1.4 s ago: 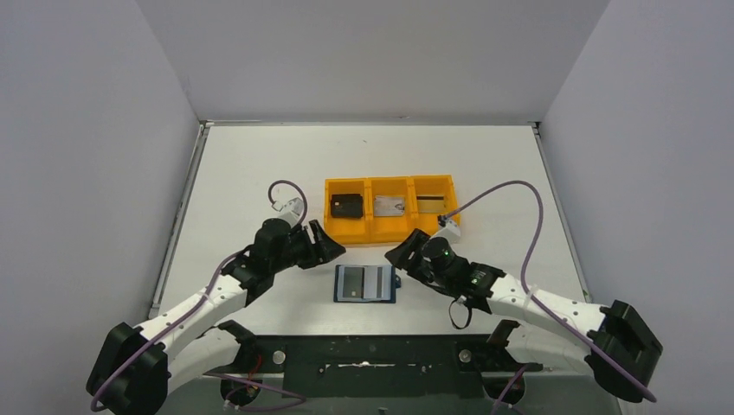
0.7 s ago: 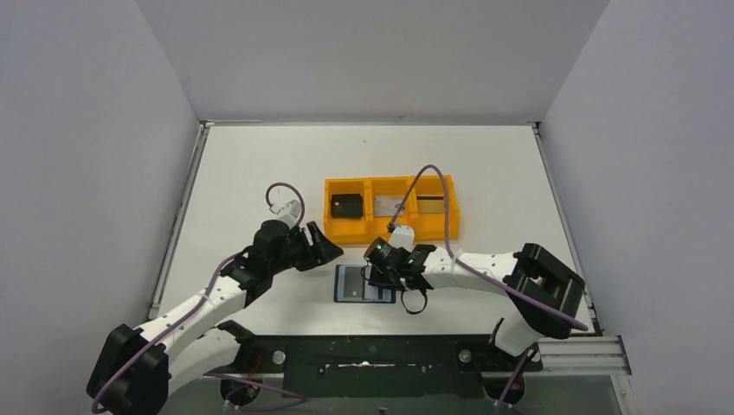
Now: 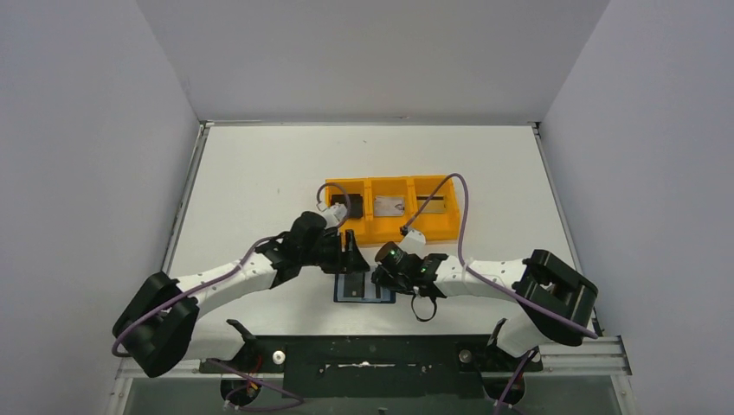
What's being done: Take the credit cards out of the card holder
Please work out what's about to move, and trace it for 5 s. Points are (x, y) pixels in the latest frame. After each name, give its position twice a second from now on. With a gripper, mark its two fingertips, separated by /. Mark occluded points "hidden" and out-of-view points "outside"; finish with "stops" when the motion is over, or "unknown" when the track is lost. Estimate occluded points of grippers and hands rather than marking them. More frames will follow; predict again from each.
blue card holder: (365, 284) (363, 284) (362, 283) (360, 282) (359, 284) (358, 287) (358, 286) (357, 286) (355, 285) (351, 285) (344, 285)
black credit card: (353, 282) (352, 282) (351, 281) (350, 281) (349, 283) (347, 284) (347, 284) (346, 283) (344, 283) (340, 283) (333, 282)
robot's left gripper: (356, 266)/(369, 267) (345, 271)/(362, 274) (345, 271)/(362, 274) (338, 271)/(351, 274) (338, 274)/(350, 276) (334, 270)/(352, 270) (333, 280)/(343, 279) (340, 284)/(343, 284) (339, 284)/(341, 284) (334, 284)/(338, 283) (320, 281)/(335, 278)
robot's right gripper: (375, 279)/(382, 282) (375, 279)/(381, 282) (372, 277)/(378, 280) (373, 277)/(379, 280) (377, 279)/(382, 281) (368, 280)/(374, 282) (355, 279)/(361, 282) (351, 279)/(357, 281) (353, 279)/(359, 281) (370, 256)/(381, 256) (357, 274)/(375, 274)

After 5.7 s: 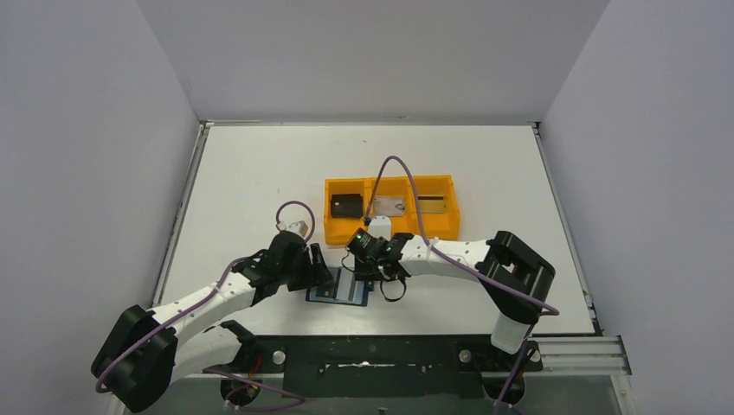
robot's right gripper: (362, 275)/(376, 275) (339, 272)/(364, 271) (343, 280)/(367, 277) (348, 280)/(367, 278) (349, 268)/(367, 268) (337, 276)/(345, 277) (335, 279)/(341, 281) (339, 280)/(342, 281) (339, 280)/(342, 281) (340, 280)/(340, 280) (346, 281)/(346, 281)

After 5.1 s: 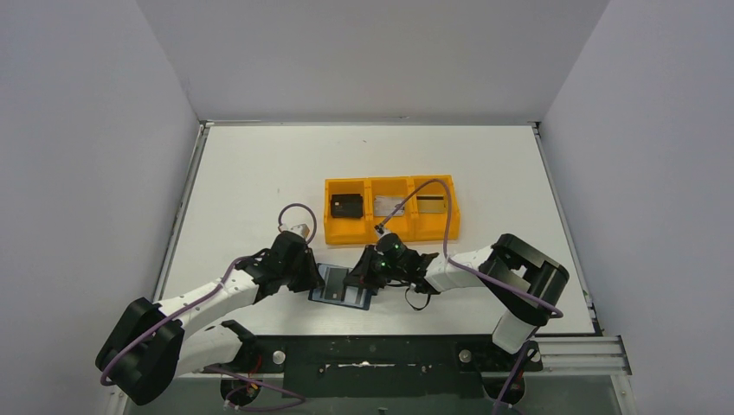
robot's left gripper: (321, 285)/(324, 284) (321, 284)/(324, 284) (321, 284)/(324, 284) (321, 284)/(323, 284) (321, 284)/(323, 284) (318, 284)/(321, 284) (328, 274)/(336, 272) (329, 284)/(333, 283) stops

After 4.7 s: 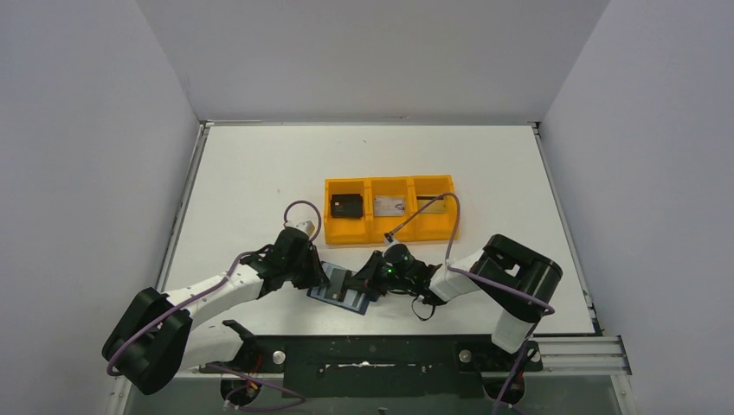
black credit card: (339, 284) (345, 286) (350, 286) (356, 282) (362, 270) (364, 246) (358, 215) hidden hidden hidden hidden
robot's left gripper: (328, 282)/(329, 282) (328, 282)/(328, 282) (327, 283)/(327, 283) (324, 278)/(326, 278) (314, 268)/(325, 265) (275, 240)/(299, 232) (260, 228)/(289, 221) (254, 227)/(284, 219) (238, 225)/(268, 214) (227, 227)/(258, 214) (226, 228)/(256, 214)
robot's right gripper: (348, 284)/(348, 284) (351, 284)/(353, 285) (351, 282)/(351, 282) (360, 280)/(360, 280) (370, 272)/(370, 272) (373, 243)/(373, 243) (362, 215)/(362, 215) (350, 208)/(350, 208) (350, 209)/(350, 209) (345, 198)/(345, 198) (345, 199)/(345, 198)

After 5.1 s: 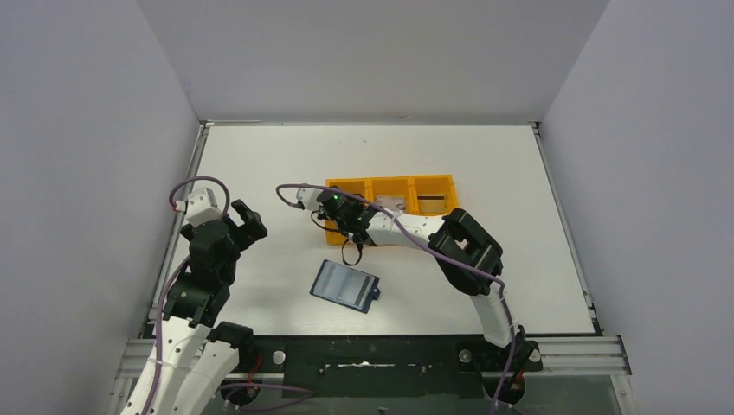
robot's left gripper: (226, 228)/(256, 214) (226, 228)/(256, 215) (226, 228)/(257, 215) (227, 228)/(257, 215) (227, 228)/(257, 215) (227, 228)/(257, 215) (228, 228)/(259, 215) (230, 228)/(260, 215) (233, 229)/(264, 216) (265, 237)/(295, 229) (300, 248)/(322, 245)
robot's right gripper: (344, 200)/(345, 198) (344, 202)/(345, 200) (345, 205)/(346, 205) (345, 205)/(345, 205) (346, 209)/(346, 209) (347, 209)/(347, 207) (351, 205)/(352, 201) (351, 208)/(353, 199) (344, 187)/(357, 180) (343, 281)/(355, 279) (354, 293)/(365, 293)

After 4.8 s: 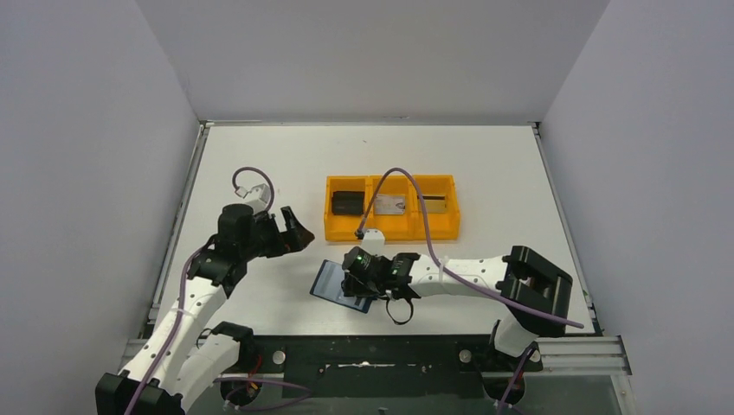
robot's left gripper: (288, 240)/(313, 235) (324, 261)/(342, 261) (337, 276)/(351, 276) (340, 282)/(346, 281) (340, 283)/(341, 283) stops
robot's right gripper: (346, 289)/(357, 288) (363, 292)/(369, 292) (368, 284)/(368, 284) (363, 281)/(363, 281) (362, 281)/(362, 281) (362, 280)/(362, 280) (356, 278)/(359, 278) stops

